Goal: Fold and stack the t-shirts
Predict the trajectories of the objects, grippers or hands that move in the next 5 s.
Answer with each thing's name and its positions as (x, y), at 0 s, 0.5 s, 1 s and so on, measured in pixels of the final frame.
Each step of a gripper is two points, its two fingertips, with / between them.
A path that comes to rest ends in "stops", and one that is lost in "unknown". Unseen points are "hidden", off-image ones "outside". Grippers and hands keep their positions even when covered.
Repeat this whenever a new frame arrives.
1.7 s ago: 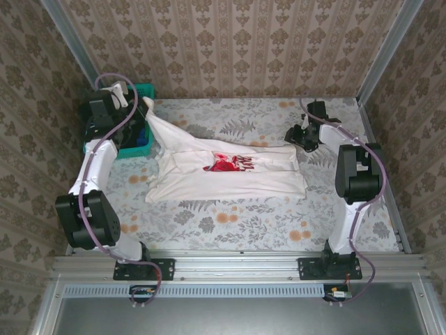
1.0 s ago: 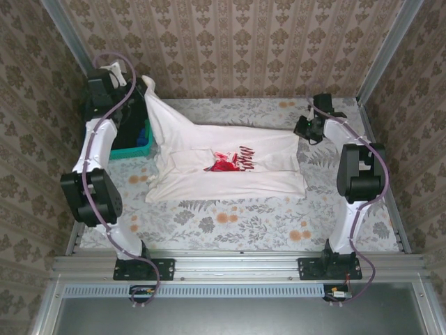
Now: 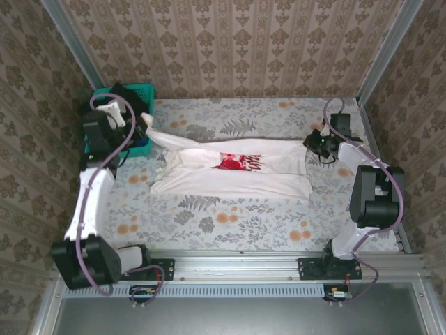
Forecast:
white t-shirt with red print: (229, 167) (231, 172) (232, 174) (232, 174) (232, 174) (230, 176) (230, 176) (229, 176) (229, 175) (229, 175) (233, 175)
robot's left gripper: (144, 120)/(144, 120) (150, 161)/(151, 161) (147, 165)/(147, 165) (147, 169)/(147, 169) (173, 177)/(173, 177) (158, 176)/(171, 173) (152, 180)/(160, 178) (154, 172)/(159, 170) (153, 175)/(159, 173) (156, 170)/(156, 170) (187, 147)/(187, 147)
robot's right gripper: (305, 143)/(306, 143) (304, 162)/(306, 163) (307, 167)/(307, 167) (307, 174)/(310, 175) (271, 161)/(275, 162) (272, 165)/(277, 167) stops

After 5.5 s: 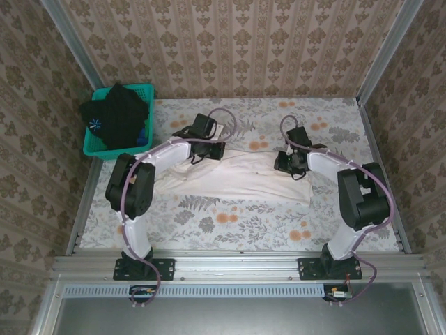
robot's left gripper: (221, 152)/(221, 152) (185, 130)/(185, 130) (220, 167)/(223, 167) (212, 155)/(228, 155) (190, 176)/(206, 173) (187, 162)/(206, 158) (206, 132)/(222, 130) (192, 127)/(213, 123) (208, 129)/(227, 124) (229, 120)/(246, 117) (211, 111)/(231, 110)
robot's right gripper: (277, 166)/(282, 167) (281, 167)/(286, 168) (281, 168)/(285, 169) (281, 165)/(285, 167) (276, 170)/(281, 171) (280, 161)/(286, 163) (273, 184)/(284, 189) (272, 171)/(285, 174) (268, 191)/(282, 194) (253, 200)/(268, 202) (245, 216)/(257, 216)

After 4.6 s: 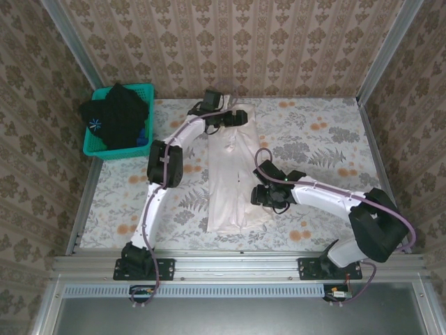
white t-shirt with red print: (236, 173) (234, 172) (232, 171) (232, 171) (232, 171) (232, 171) (233, 170) (233, 167) (233, 158) (233, 150) (233, 145)
robot's left gripper: (229, 121)/(245, 119) (203, 115)/(224, 115) (190, 206)/(208, 206) (197, 222)/(211, 223) (192, 227)/(208, 227) (194, 226)/(206, 226) (216, 220)/(226, 220) (219, 220)/(219, 220) (219, 189)/(220, 189) (219, 166)/(219, 166) (214, 152)/(215, 151)
robot's right gripper: (256, 200)/(269, 202) (244, 217)/(256, 217) (255, 223)/(268, 223) (253, 224)/(267, 224) (243, 225)/(257, 225) (246, 226)/(257, 226) (249, 224)/(255, 224) (251, 220)/(253, 220) (247, 190)/(248, 190) (244, 169)/(245, 169) (247, 150)/(248, 150)

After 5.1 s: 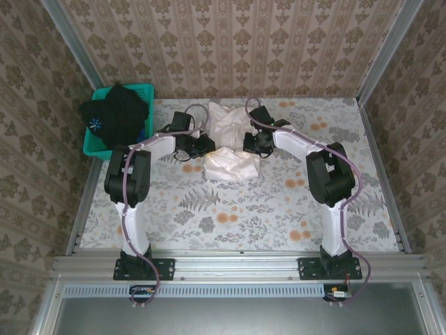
robot's left gripper: (214, 151)/(216, 150) (204, 143)/(211, 139) (201, 171)/(211, 167) (209, 175)/(213, 174) (208, 177)/(210, 177) (207, 177)/(208, 176) (205, 179)/(209, 177) (203, 164)/(210, 162) (205, 152)/(213, 150) (200, 150)/(209, 147) (222, 147)/(235, 151)
robot's right gripper: (247, 149)/(248, 150) (248, 141)/(255, 143) (225, 161)/(236, 157) (226, 156)/(234, 151) (222, 162)/(228, 156) (226, 155)/(226, 155) (219, 134)/(226, 128) (237, 153)/(247, 150) (250, 171)/(250, 171) (256, 176)/(258, 176) (255, 162)/(263, 162)

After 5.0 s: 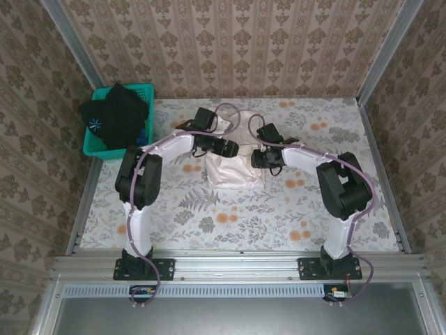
robot's left gripper: (223, 147)/(236, 152) (223, 151)/(233, 156) (221, 149)/(224, 150) (221, 137)/(230, 139) (214, 143)/(226, 147) (228, 146)/(230, 147) (208, 134)/(221, 139) (209, 154)/(221, 159) (214, 155)/(214, 155) (219, 135)/(223, 136) (201, 142)/(216, 144)
robot's right gripper: (255, 162)/(263, 162) (257, 160)/(258, 160) (264, 160)/(267, 160) (248, 179)/(256, 179) (257, 185)/(260, 185) (260, 184)/(265, 184) (243, 145)/(255, 143) (249, 147)/(250, 147) (256, 140)/(256, 139) (257, 143)/(258, 142) (253, 145)/(264, 143)

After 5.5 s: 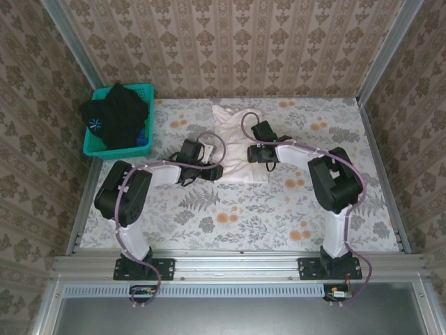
robot's left gripper: (209, 169)/(221, 171) (210, 176)/(223, 178) (217, 176)/(222, 176) (217, 183)/(217, 183) (210, 147)/(210, 147) (203, 135)/(208, 133) (216, 131)/(222, 130) (215, 141)/(220, 141) (218, 140)/(225, 140) (218, 171)/(221, 171) (217, 158)/(222, 159)
robot's right gripper: (252, 156)/(264, 155) (256, 180)/(270, 180) (259, 180)/(266, 181) (260, 182)/(261, 182) (251, 145)/(251, 145) (251, 131)/(255, 132) (245, 130)/(252, 132) (247, 128)/(256, 132) (244, 133)/(253, 135) (250, 146)/(260, 150) (239, 131)/(245, 132)

